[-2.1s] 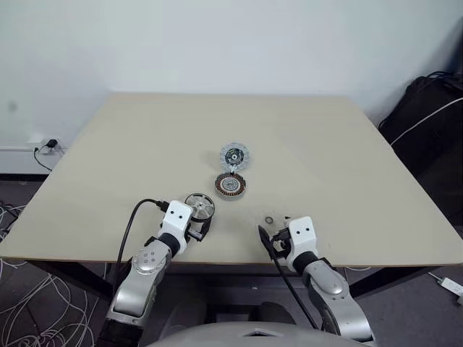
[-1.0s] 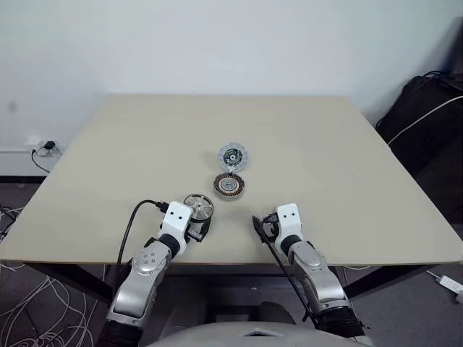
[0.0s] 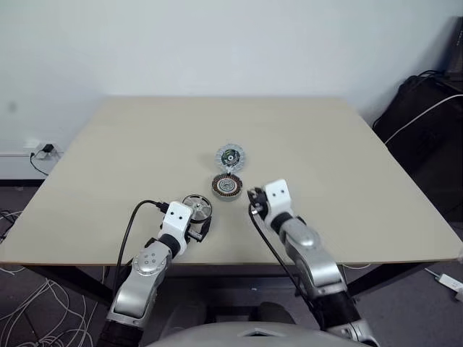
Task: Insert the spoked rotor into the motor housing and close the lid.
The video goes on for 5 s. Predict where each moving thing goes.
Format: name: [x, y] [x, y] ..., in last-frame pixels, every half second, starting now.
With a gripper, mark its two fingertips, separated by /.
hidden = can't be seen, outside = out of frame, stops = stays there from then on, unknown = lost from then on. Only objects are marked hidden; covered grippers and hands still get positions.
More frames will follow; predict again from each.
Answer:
small metal bearing ring: [252, 192] [230, 187] hidden hidden hidden hidden hidden hidden hidden hidden hidden
right gripper: [249, 192]/[256, 189] [225, 188]/[232, 184] [220, 186]/[227, 182] [217, 184]/[224, 181] [216, 182]/[224, 178] [212, 176]/[223, 172] [212, 183]/[219, 179] stops

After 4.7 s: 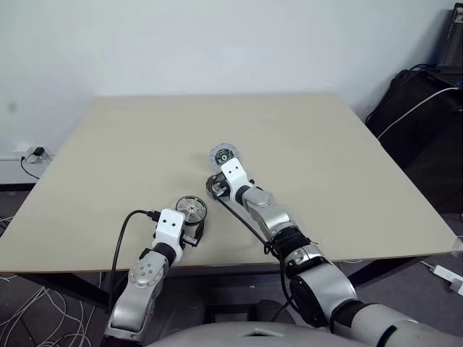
motor housing with copper coils: [222, 186] [222, 186] [222, 186] [222, 186] [221, 186] [221, 186] [221, 186] [221, 186] [222, 186] [225, 188] [232, 192]
round gray lid with circuit board: [224, 156] [224, 156] [224, 156] [224, 156] [224, 156] [224, 156] [224, 156] [224, 156] [225, 156] [228, 158] [237, 161]
right gripper: [213, 183]/[221, 178] [215, 184]/[221, 180] [214, 186]/[221, 182] [212, 184]/[219, 180] [209, 180]/[217, 176] [207, 181]/[213, 176] [205, 181]/[211, 176] [207, 182]/[213, 177] [212, 188]/[217, 181] [219, 195]/[222, 187] [229, 200]/[231, 190]

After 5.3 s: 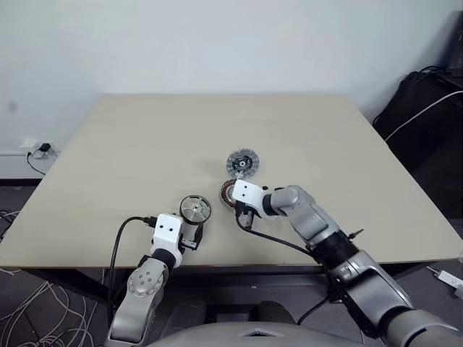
motor housing with copper coils: [236, 194] [238, 203] [238, 209] stops
round gray lid with circuit board: [242, 163] [246, 172] [248, 177] [250, 181] [249, 181] [249, 181] [249, 181] [251, 181] stops
left gripper: [174, 216]/[203, 223] [175, 216]/[204, 222] [175, 215]/[204, 222] [176, 215]/[205, 222] [176, 215]/[205, 222] [175, 215]/[204, 222] [175, 215]/[204, 222] [174, 215]/[203, 222] [174, 215]/[203, 222] [179, 213]/[201, 215] [187, 210]/[199, 205]
right gripper: [235, 204]/[237, 192] [238, 210]/[240, 200] [239, 212]/[241, 204] [238, 213]/[241, 207] [236, 213]/[240, 207] [238, 214]/[241, 207] [238, 211]/[241, 205] [239, 207]/[242, 201] [241, 204]/[244, 197] [246, 201]/[251, 197] [255, 205]/[262, 202]

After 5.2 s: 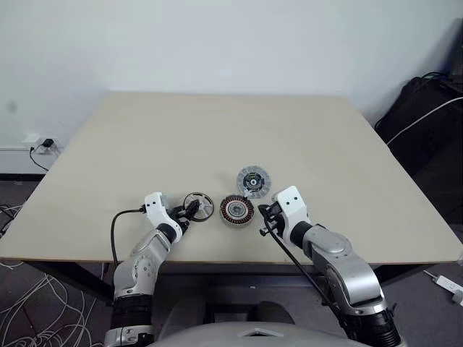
spoked metal rotor: [198, 207] [189, 201] [212, 196] [234, 201] [241, 206] [240, 207] stops
left gripper: [190, 209]/[198, 200] [186, 205]/[190, 197] [208, 201]/[212, 193] [229, 203]/[233, 196] [237, 204]/[241, 197] [236, 203]/[241, 192] [224, 208]/[234, 192] [204, 211]/[221, 201] [188, 215]/[211, 212] [193, 216]/[216, 213] [194, 216]/[218, 214]
right gripper: [258, 206]/[266, 205] [261, 215]/[268, 213] [259, 219]/[266, 217] [258, 221]/[265, 219] [258, 220]/[265, 218] [257, 219]/[265, 217] [253, 215]/[261, 213] [243, 208]/[251, 204] [234, 205]/[241, 200] [239, 224]/[246, 209] [239, 230]/[244, 207]

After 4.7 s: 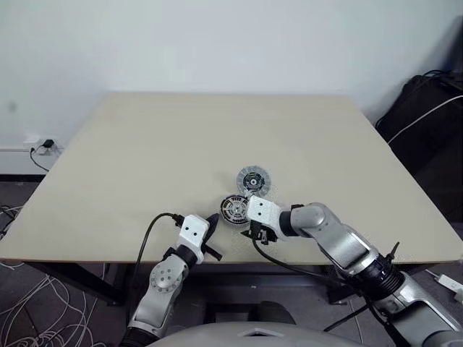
motor housing with copper coils: [237, 211] [238, 211] [239, 210] [248, 214] [251, 220] [241, 210] [234, 211] stops
round gray lid with circuit board: [254, 182] [256, 182] [259, 183] [274, 193] [288, 214] [273, 201] [252, 184] [243, 178] [252, 185] [257, 192] [239, 198]
spoked metal rotor: [237, 209] [238, 209] [239, 209] [249, 211] [252, 217] [243, 209] [234, 209] stops
left gripper: [195, 216]/[218, 213] [192, 217]/[217, 214] [188, 218]/[213, 216] [188, 222]/[214, 220] stops
right gripper: [241, 232]/[247, 212] [239, 229]/[243, 203] [240, 226]/[243, 197] [246, 227]/[252, 200] [239, 226]/[254, 205] [231, 218]/[246, 197] [223, 201]/[238, 183] [227, 178]/[243, 167] [250, 191]/[260, 181] [263, 200]/[268, 189] [241, 194]/[247, 192]

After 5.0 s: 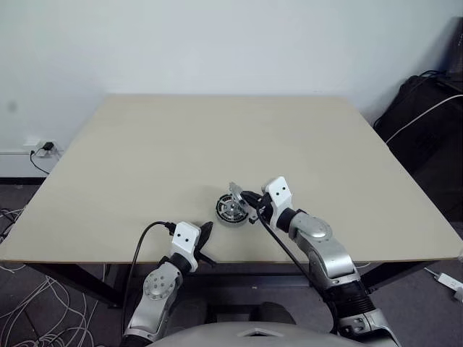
round gray lid with circuit board: [239, 198] [232, 208] stops
right gripper: [241, 194]/[247, 192] [228, 214]/[245, 207] [227, 216]/[242, 202] [225, 218]/[238, 196] [227, 217]/[238, 196] [227, 216]/[238, 197] [226, 215]/[238, 197] stops

